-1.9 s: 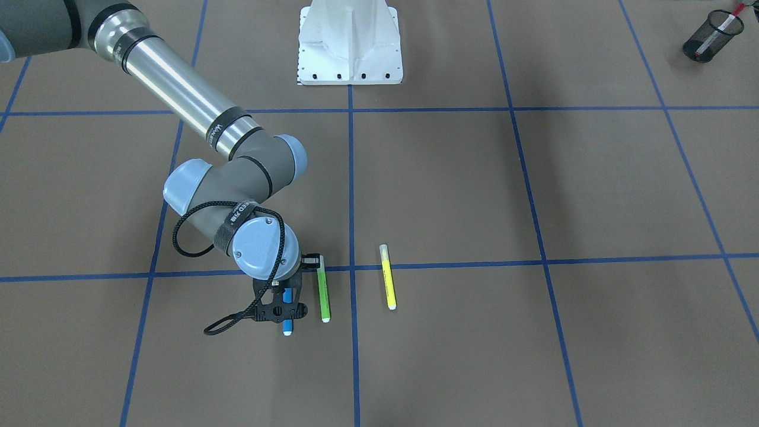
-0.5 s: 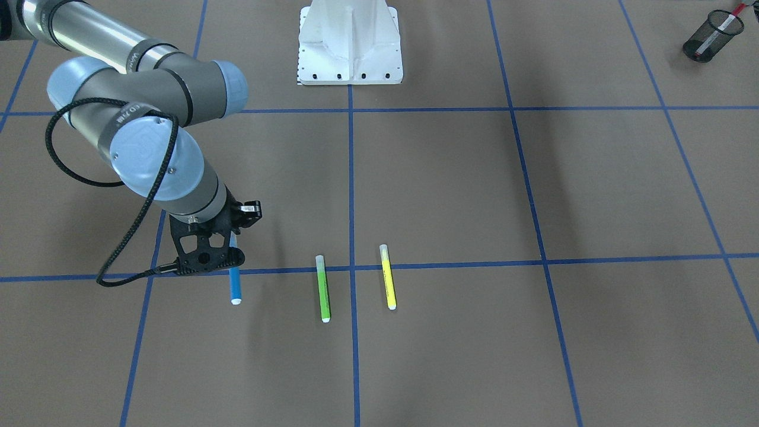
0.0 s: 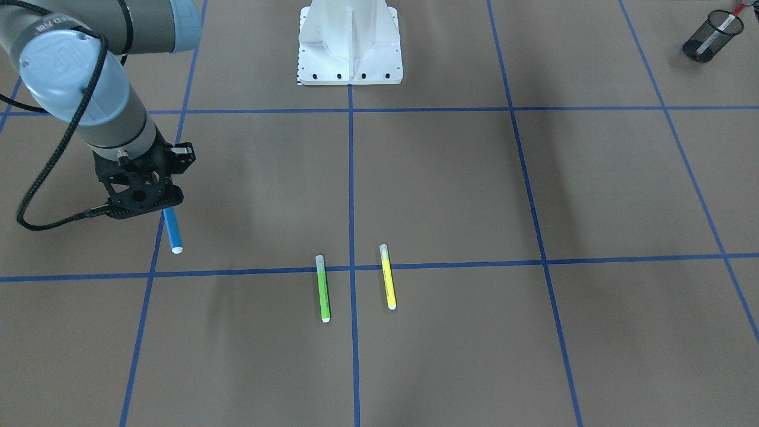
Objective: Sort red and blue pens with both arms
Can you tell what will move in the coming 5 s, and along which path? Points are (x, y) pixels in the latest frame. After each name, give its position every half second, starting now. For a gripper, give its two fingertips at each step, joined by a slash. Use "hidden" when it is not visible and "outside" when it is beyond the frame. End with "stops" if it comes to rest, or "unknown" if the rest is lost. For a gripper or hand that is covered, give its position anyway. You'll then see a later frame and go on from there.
blue pen: (170, 217) (102, 176) (60, 151) hidden hidden hidden hidden hidden hidden hidden hidden
left gripper: (160, 204)/(173, 204) (90, 161)/(103, 161) (46, 134)/(59, 134) outside outside outside outside outside outside outside outside

